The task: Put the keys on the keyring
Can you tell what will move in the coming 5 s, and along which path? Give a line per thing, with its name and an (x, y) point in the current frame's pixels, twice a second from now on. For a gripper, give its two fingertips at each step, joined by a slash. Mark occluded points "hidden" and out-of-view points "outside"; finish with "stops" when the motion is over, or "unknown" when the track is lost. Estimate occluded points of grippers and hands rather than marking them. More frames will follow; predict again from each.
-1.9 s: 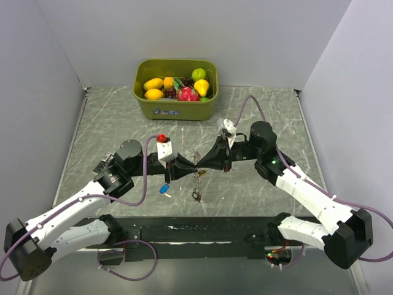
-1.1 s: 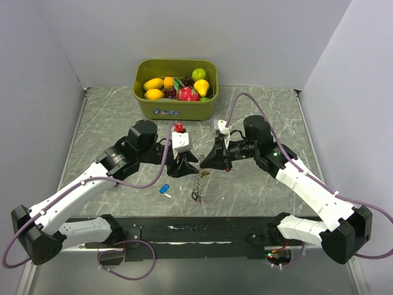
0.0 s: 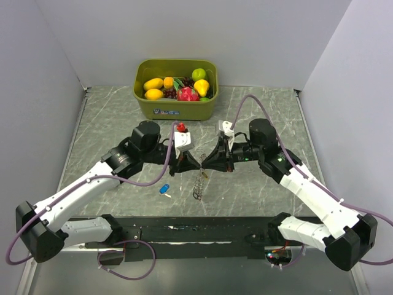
large metal keyring with small rings: (200, 175) (198, 171) (197, 168) (198, 168) (197, 168) (197, 168) (195, 167) (195, 167) (196, 169) (196, 168) (198, 173)
key with yellow tag: (204, 174) (201, 172) (200, 167) (201, 169) (201, 170) (200, 171) (199, 167) (198, 169) (199, 170) (201, 169) (202, 173)
robot's left gripper: (200, 167)/(200, 167) (196, 166)/(196, 166) (195, 158)/(195, 158) (195, 157)/(195, 157) (195, 157)/(195, 157) (195, 157)/(195, 157) (195, 157)/(195, 157) (195, 158)/(195, 158) (196, 159)/(196, 159) (196, 159)/(196, 160) (192, 149)/(197, 169)
robot's right gripper: (202, 166)/(202, 163) (203, 165)/(205, 150) (203, 172)/(204, 157) (201, 167)/(201, 161) (201, 165)/(201, 165) (201, 166)/(201, 166) (201, 170)/(201, 161) (201, 167)/(202, 155) (198, 164)/(198, 158) (197, 162)/(197, 162) (199, 166)/(199, 166)

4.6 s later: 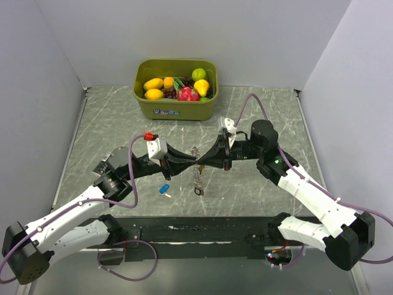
large metal keyring with small rings: (196, 168) (198, 173) (196, 180) (196, 178) (197, 177) (197, 178) (195, 169) (196, 168) (198, 170) (197, 170) (196, 173)
key with yellow tag: (201, 169) (203, 174) (202, 180) (202, 179) (201, 178) (200, 177) (201, 168) (203, 168) (202, 169) (202, 171) (202, 175)
robot's left gripper: (196, 158)/(197, 161) (193, 150)/(197, 170) (198, 166)/(198, 178) (199, 168)/(199, 175) (198, 170)/(198, 171) (198, 169)/(198, 169) (195, 161)/(195, 161) (197, 161)/(197, 161) (199, 164)/(199, 164) stops
robot's right gripper: (197, 161)/(197, 161) (199, 167)/(199, 167) (197, 173)/(197, 173) (198, 172)/(198, 172) (197, 172)/(197, 172) (199, 171)/(199, 168) (200, 170)/(204, 155) (202, 170)/(205, 155) (202, 165)/(203, 160) (201, 166)/(201, 166) (200, 171)/(201, 163)

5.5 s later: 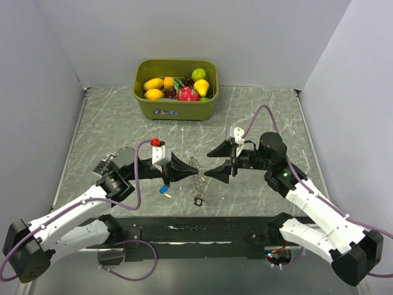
large metal keyring with small rings: (196, 176) (197, 185) (196, 184) (194, 180) (193, 179) (195, 180) (194, 179) (194, 178) (193, 180) stops
key with yellow tag: (201, 179) (200, 186) (198, 186) (198, 182) stops
robot's right gripper: (204, 172)/(207, 155) (204, 171)/(206, 157) (207, 167)/(210, 160) (207, 169)/(209, 164) (203, 167)/(204, 165) (200, 165)/(201, 164) (199, 167)/(200, 166) stops

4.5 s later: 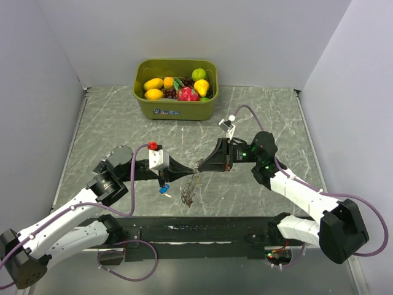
large metal keyring with small rings: (193, 180) (192, 181) (199, 177) (200, 179) (202, 176) (205, 175) (208, 175) (202, 172) (195, 168) (175, 158) (156, 147)
key with yellow tag: (197, 183) (197, 182) (196, 183) (201, 186) (204, 186) (204, 184) (208, 184) (205, 181) (198, 178) (181, 171) (165, 165)
robot's left gripper: (193, 171)/(193, 171) (192, 172)/(192, 173) (189, 161)/(190, 184) (199, 161)/(199, 173) (201, 162)/(201, 170) (205, 162)/(204, 169) (206, 163)/(206, 167) (204, 164)/(204, 164) (196, 163)/(196, 163) (186, 147)/(186, 147) (145, 127)/(145, 127)
robot's right gripper: (198, 168)/(197, 168) (198, 166)/(198, 166) (198, 163)/(198, 163) (204, 169)/(204, 169) (207, 166)/(207, 166) (208, 163)/(208, 163) (208, 163)/(208, 163) (210, 168)/(209, 157) (215, 172)/(217, 149) (211, 167)/(218, 148) (202, 168)/(212, 156)

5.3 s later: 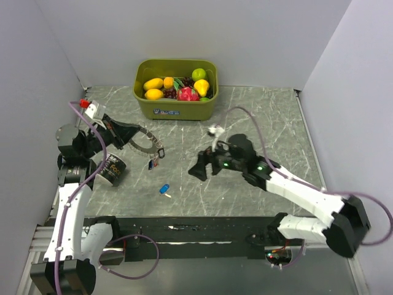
large metal keyring with small rings: (145, 141) (125, 121) (128, 124) (130, 126) (129, 128) (133, 133) (151, 142) (168, 151) (172, 159) (175, 163) (179, 167)
key with blue tag: (165, 191) (165, 191) hidden hidden (163, 193) (180, 186) (186, 176) (192, 167) (197, 165) (197, 167) (195, 170)
key with yellow tag: (155, 161) (134, 131) (135, 131) (135, 132) (135, 138) (146, 152) (158, 155) (171, 158) (175, 165) (180, 170) (184, 174)
robot's left gripper: (139, 127)/(139, 127) (124, 112)/(124, 112) (123, 113)/(123, 113) (124, 115)/(124, 115) (125, 119)/(125, 119) (129, 122)/(129, 122) (139, 127)/(139, 127) (161, 142)/(161, 142) (170, 151)/(170, 151) (174, 155)/(174, 155) (180, 160)/(180, 160)
robot's right gripper: (189, 171)/(202, 160) (168, 189)/(182, 177) (154, 192)/(164, 184) (159, 194)/(164, 191) (166, 194)/(166, 194) (183, 184)/(183, 184) (187, 177)/(187, 177) (194, 164)/(194, 164) (201, 160)/(201, 160) (200, 162)/(200, 162) (198, 165)/(198, 165)

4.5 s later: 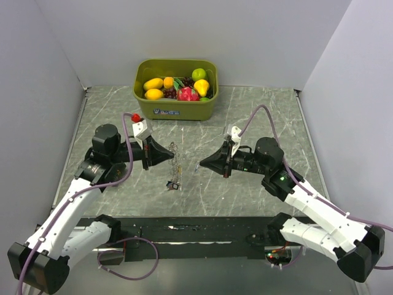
large metal keyring with small rings: (175, 163) (179, 167) (183, 170) (185, 172) (185, 171) (183, 171) (183, 172) (180, 169) (175, 167) stops
key with blue tag: (197, 167) (195, 170) (192, 171) (188, 171) (187, 169) (189, 176) (193, 186) (194, 182) stops
key with yellow tag: (179, 170) (184, 174) (186, 178) (187, 180) (187, 180) (185, 179) (186, 178) (183, 176) stops
robot's left gripper: (174, 155)/(174, 155) (180, 160)/(180, 160) (181, 162)/(181, 162) (181, 164)/(181, 164) (182, 165)/(182, 165) (181, 164)/(181, 164) (181, 165)/(181, 165) (175, 161)/(175, 161) stops
robot's right gripper: (200, 162)/(200, 162) (198, 165)/(198, 165) (194, 166)/(194, 166) (188, 165)/(188, 165) (186, 162)/(186, 162) (187, 161)/(187, 161) (187, 160)/(187, 160) (191, 169)/(197, 161) (193, 179)/(202, 174) (193, 179)/(198, 177) (195, 181)/(197, 179)

